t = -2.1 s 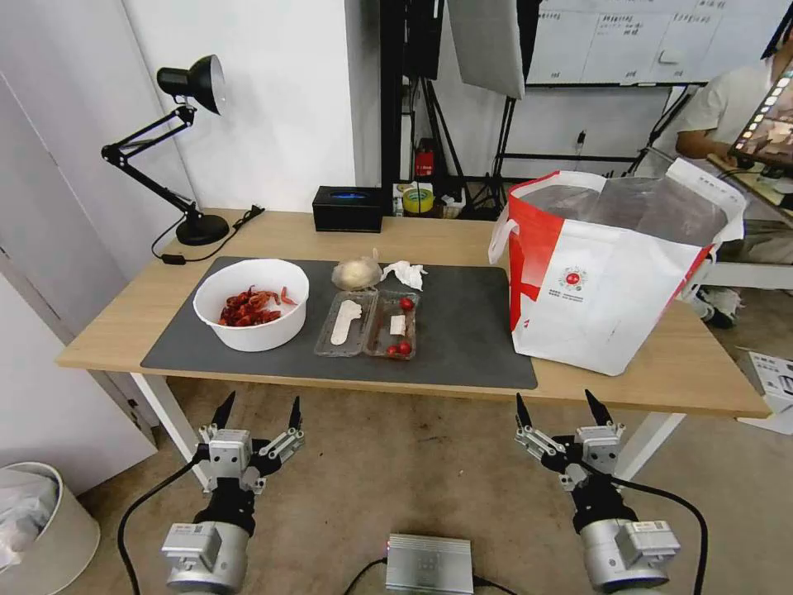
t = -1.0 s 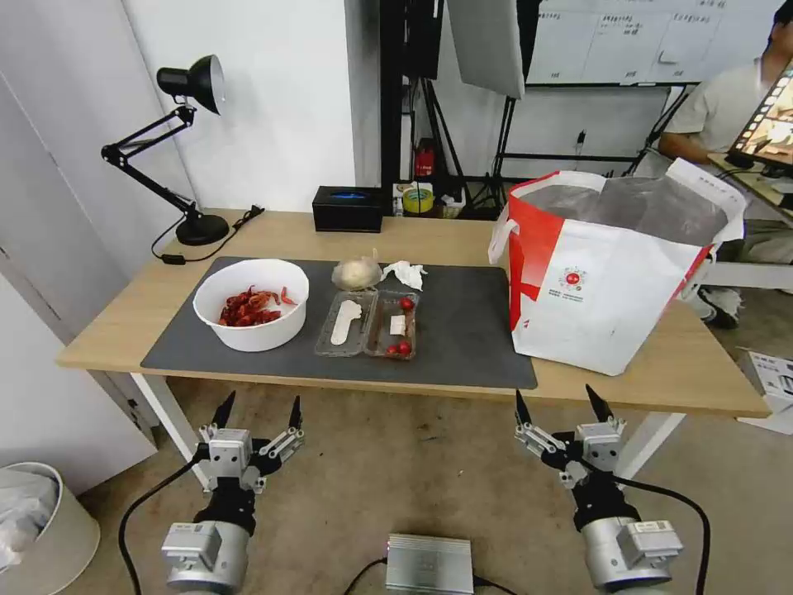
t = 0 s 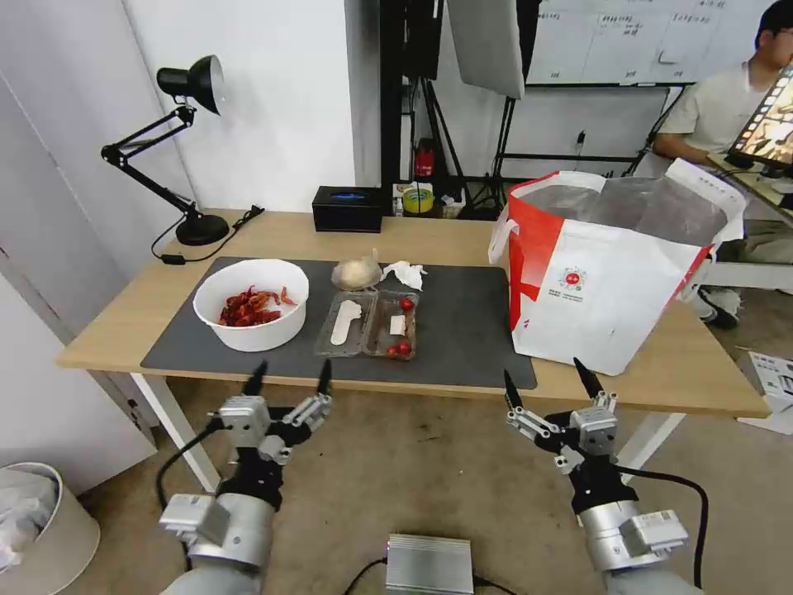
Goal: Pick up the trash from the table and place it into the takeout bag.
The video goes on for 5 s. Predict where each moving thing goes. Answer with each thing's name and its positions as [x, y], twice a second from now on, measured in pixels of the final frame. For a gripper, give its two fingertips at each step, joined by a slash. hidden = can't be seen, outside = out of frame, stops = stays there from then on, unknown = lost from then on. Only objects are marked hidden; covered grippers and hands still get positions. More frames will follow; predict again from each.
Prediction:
robot's left gripper: [259, 364]/[326, 361] [291, 383]/[346, 373] [312, 390]/[358, 371] [342, 396]/[373, 364] [351, 387]/[377, 353] [347, 379]/[371, 343] [336, 373]/[357, 335] [340, 367]/[360, 328] [350, 362]/[370, 324] [349, 359]/[369, 320] [342, 357]/[361, 318]

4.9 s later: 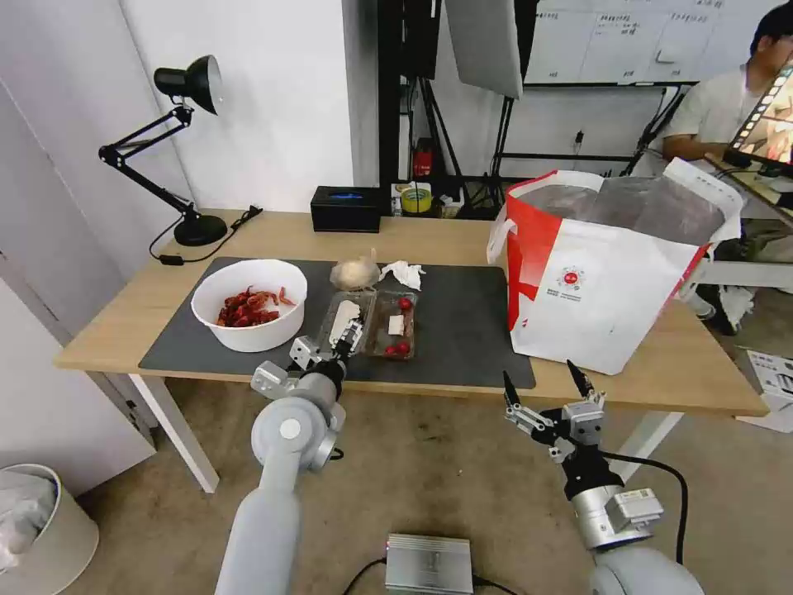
clear plastic clamshell box: [367, 325] [367, 323] [365, 321] [366, 319] [369, 317] [372, 317] [380, 316] [390, 317] stops
robot's left gripper: [343, 357]/[362, 318] [340, 357]/[358, 318] [341, 348]/[359, 309] [340, 342]/[356, 303] [339, 335]/[355, 295] [340, 330]/[356, 290] [344, 328]/[360, 287] [363, 325]/[381, 285] [377, 328]/[399, 290] [363, 301]/[392, 295] [377, 306]/[381, 308]

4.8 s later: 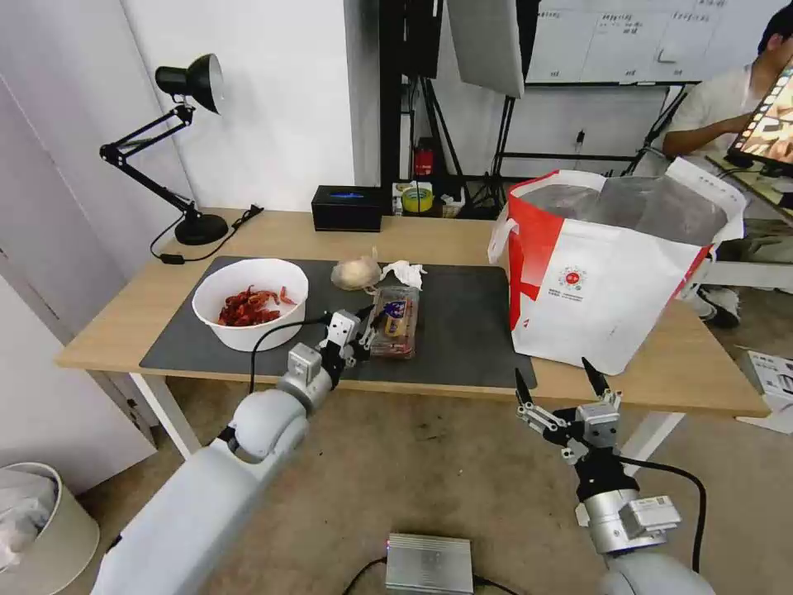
robot's left gripper: [371, 309]/[385, 315] [387, 313]/[387, 313] [388, 322]/[388, 322] [388, 332]/[388, 332] stops
robot's right gripper: [585, 363]/[518, 373] [583, 363]/[518, 372] [566, 360]/[512, 357] [550, 349]/[508, 336] [523, 342]/[491, 322] [489, 341]/[456, 324] [464, 332]/[432, 313] [449, 333]/[415, 313] [434, 329]/[400, 308] [425, 325]/[390, 305] [414, 322]/[379, 303]

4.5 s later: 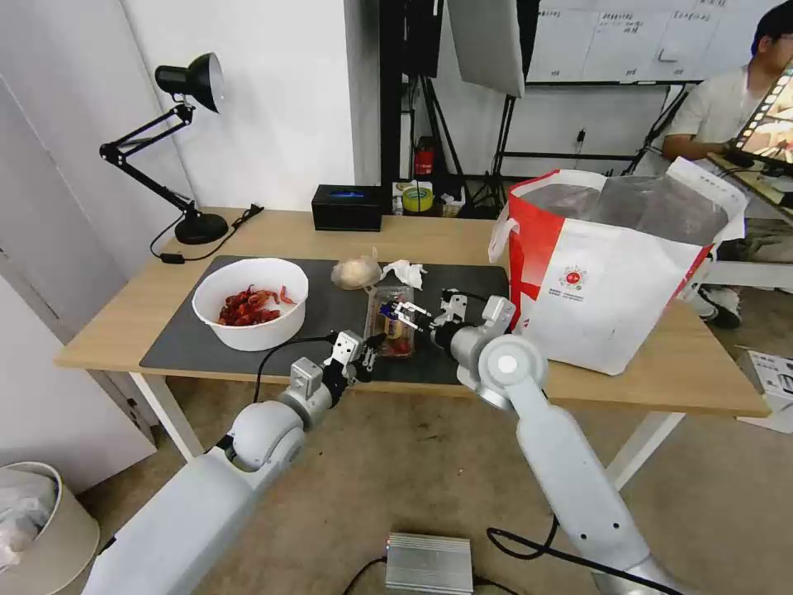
robot's left gripper: [385, 335]/[385, 335] [384, 333]/[384, 333] [383, 332]/[384, 332] [383, 333]/[384, 333] [382, 335]/[383, 335] [383, 335]/[383, 335] [387, 334]/[387, 334] [385, 330]/[385, 330] [385, 328]/[385, 328] [370, 322]/[370, 322] [312, 323]/[323, 327]
robot's right gripper: [425, 325]/[390, 305] [414, 322]/[379, 303] [412, 324]/[377, 305] [408, 318]/[373, 299] [405, 322]/[369, 303] [403, 323]/[368, 304] [400, 324]/[365, 306] [390, 320]/[372, 311] [385, 316]/[385, 316] [387, 317]/[387, 317] [387, 309]/[386, 309]

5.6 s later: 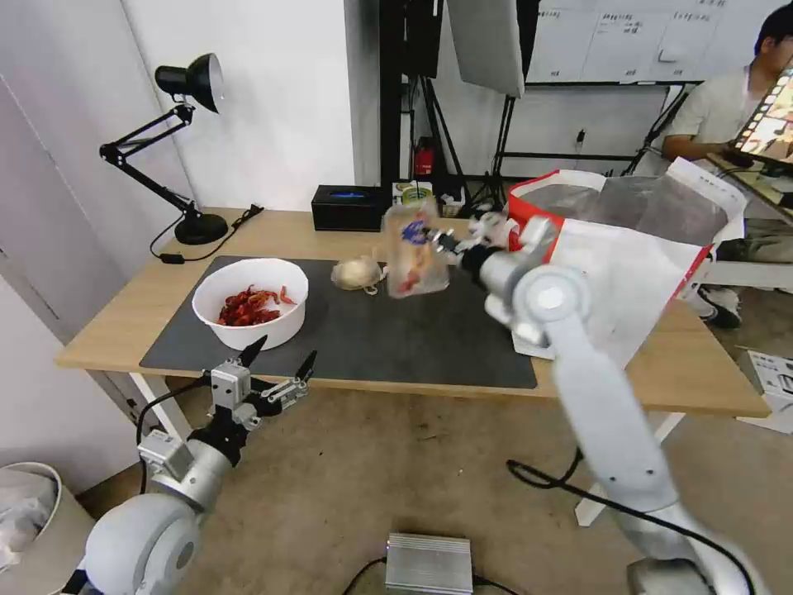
clear plastic clamshell box: [415, 248] [508, 181] [643, 148] [670, 170] [660, 188] hidden hidden hidden hidden hidden hidden
robot's left gripper: [266, 338]/[313, 351] [262, 344]/[316, 359] [269, 347]/[325, 363] [279, 347]/[335, 364] [284, 345]/[339, 362] [281, 342]/[337, 359] [277, 337]/[332, 352] [238, 335]/[295, 341] [243, 331]/[300, 341] [256, 363]/[311, 377] [255, 372]/[310, 385]
robot's right gripper: [416, 242]/[415, 242] [509, 166]/[509, 166] [659, 123]/[659, 123] [700, 144]/[700, 144] [682, 169]/[682, 169] [657, 191]/[649, 187] [664, 198]/[632, 181] [615, 161]/[561, 164] [562, 289]/[505, 305] [565, 346]/[509, 360] [556, 361]/[503, 372]

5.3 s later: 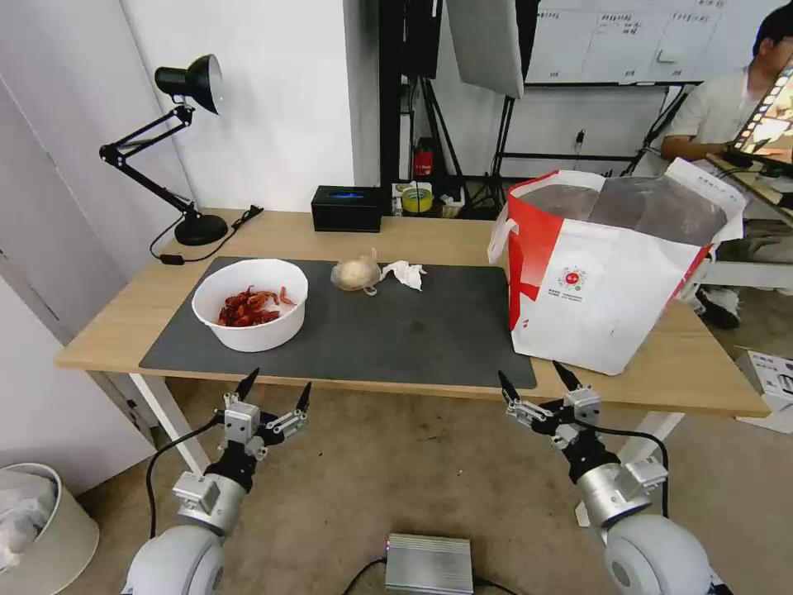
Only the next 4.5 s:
crumpled white tissue: [404, 274] [404, 274] [404, 274] [404, 274] [403, 273] [403, 273] [402, 272] [402, 269] [404, 264] [416, 259]
robot's left gripper: [256, 371]/[310, 385] [257, 372]/[311, 386] [253, 374]/[307, 387] [246, 378]/[302, 391] [246, 383]/[302, 395] [244, 383]/[300, 396] [246, 384]/[302, 396] stops
robot's right gripper: [554, 364]/[501, 375] [533, 354]/[484, 365] [475, 293]/[431, 305] [447, 259]/[404, 268] [432, 251]/[392, 260] [420, 252]/[382, 261] [424, 257]/[387, 267] [425, 265]/[392, 272] [416, 270]/[404, 272] [421, 267]/[420, 267]

